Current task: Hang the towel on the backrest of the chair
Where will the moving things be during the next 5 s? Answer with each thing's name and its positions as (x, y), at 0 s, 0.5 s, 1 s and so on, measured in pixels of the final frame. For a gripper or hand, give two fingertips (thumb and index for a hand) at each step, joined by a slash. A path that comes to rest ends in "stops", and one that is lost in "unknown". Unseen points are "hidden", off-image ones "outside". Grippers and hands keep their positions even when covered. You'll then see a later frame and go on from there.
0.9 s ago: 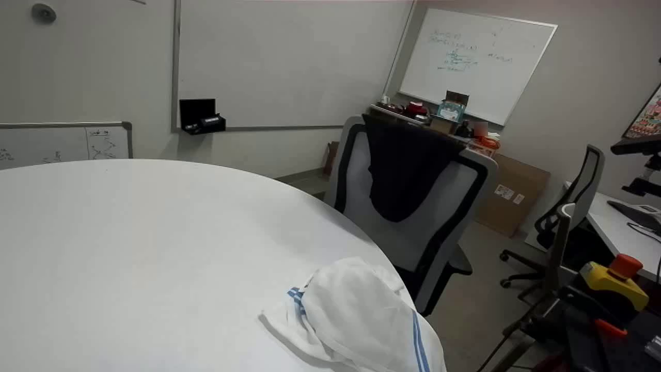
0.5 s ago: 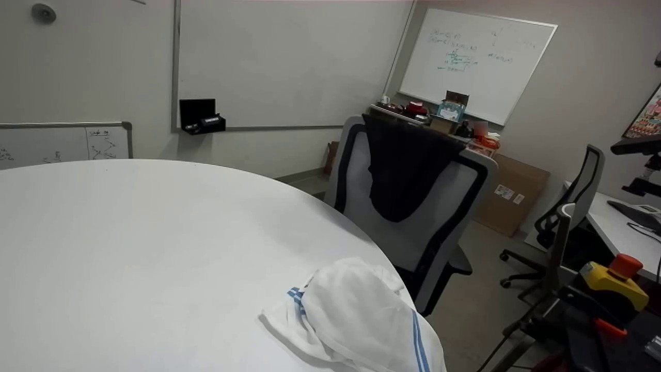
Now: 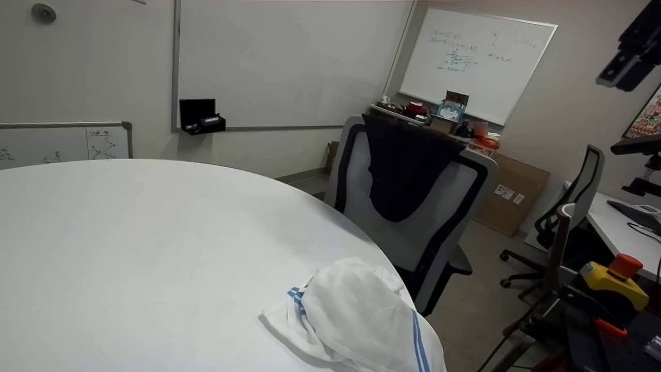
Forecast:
human hand: outside outside outside (648, 208)/(637, 214) (650, 218)/(637, 227) (642, 246)/(629, 252) (646, 270)/(634, 274) outside outside outside outside
gripper: (621, 87)/(601, 84) (571, 116)/(535, 109) (514, 151)/(475, 145) (462, 159)/(422, 154) (430, 182)/(388, 174) (421, 204)/(380, 195) (403, 233)/(362, 223) (391, 258)/(351, 250) (384, 269)/(352, 264) (373, 272)/(364, 271) (370, 258)/(369, 258)

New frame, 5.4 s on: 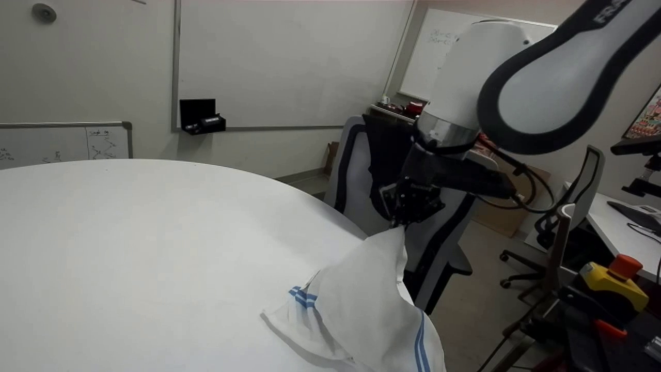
white towel with blue stripes: (364, 311) (397, 238) (431, 164) (508, 124) (529, 96) (502, 113) (471, 127) (462, 136) (459, 146) (457, 158) (454, 165)
gripper: (393, 237)/(392, 237) (431, 189)/(430, 189) (466, 72)/(465, 72) outside outside (541, 9)/(540, 8) (502, 36)/(501, 35) (483, 61)/(482, 61) (485, 64)/(484, 64) (481, 90)/(465, 84) (487, 93)/(455, 83)

